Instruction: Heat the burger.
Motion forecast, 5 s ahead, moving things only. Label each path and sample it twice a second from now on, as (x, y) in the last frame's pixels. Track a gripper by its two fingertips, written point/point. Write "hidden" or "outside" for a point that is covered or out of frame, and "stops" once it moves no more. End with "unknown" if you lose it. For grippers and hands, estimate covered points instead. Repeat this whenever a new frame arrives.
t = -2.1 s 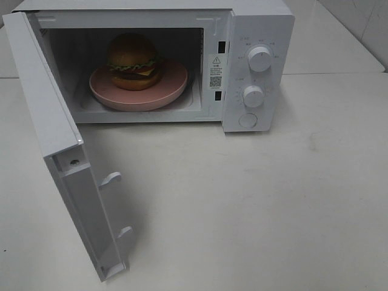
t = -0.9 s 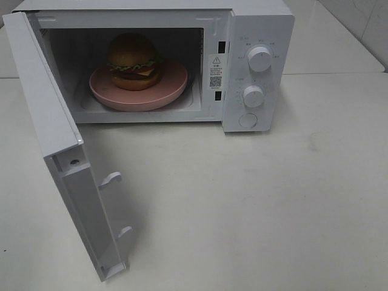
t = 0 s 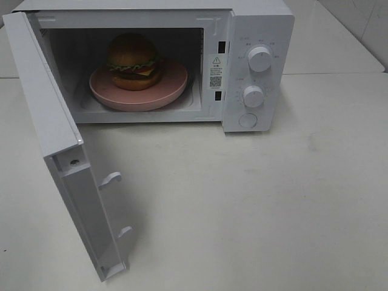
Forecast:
white microwave door: (64, 143) (64, 143) (64, 143) (64, 143) (64, 143) (64, 143) (64, 143) (66, 142) (69, 141) (103, 120) (121, 97)
left gripper: outside outside outside outside outside outside outside outside (31, 109)/(0, 110) (70, 107)/(27, 109) (112, 78)/(67, 76)

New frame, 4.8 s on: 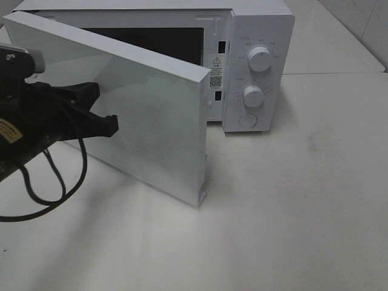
white microwave door: (118, 104) (125, 85) (126, 75) stops
left gripper: (96, 89)/(46, 87) (137, 63)/(99, 58) (157, 58)/(118, 56) (174, 60)/(133, 58) (185, 62)/(144, 60) (209, 96)/(174, 95) (243, 151)/(219, 152) (181, 157)/(133, 146) (86, 136)/(41, 135) outside outside

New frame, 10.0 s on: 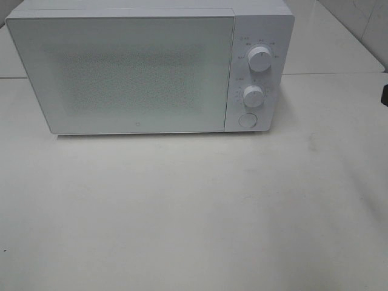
right gripper: outside (349, 73)/(376, 62) (316, 86)/(367, 84) (278, 104)/(327, 105) (253, 102)/(297, 104) (239, 90)/(279, 93) (233, 93)/(273, 94) (234, 95)/(271, 96) (241, 95)/(266, 97) (243, 94)/(264, 98) (243, 93)/(264, 99)

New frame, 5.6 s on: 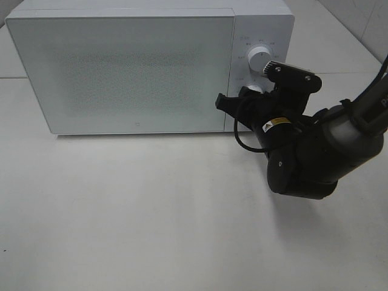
right gripper: (244, 92)/(263, 101) (248, 89)/(260, 104) (252, 87)/(256, 105) (256, 87)/(252, 106) (257, 87)/(250, 107) (258, 91)/(250, 115) (258, 95)/(251, 126) (261, 97)/(256, 135) (259, 106)/(259, 143) (242, 129)/(250, 152) (226, 153)/(242, 161)

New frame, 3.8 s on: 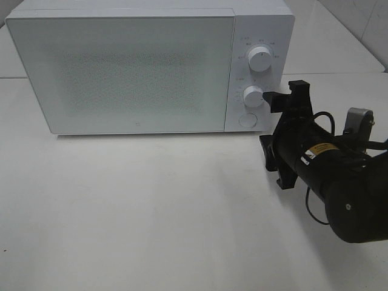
right gripper: (266, 96)/(262, 139) (249, 120)/(253, 149) (233, 144)/(245, 158) (225, 165)/(244, 166) (264, 181)/(277, 183) (318, 178)/(329, 188) outside outside outside outside outside

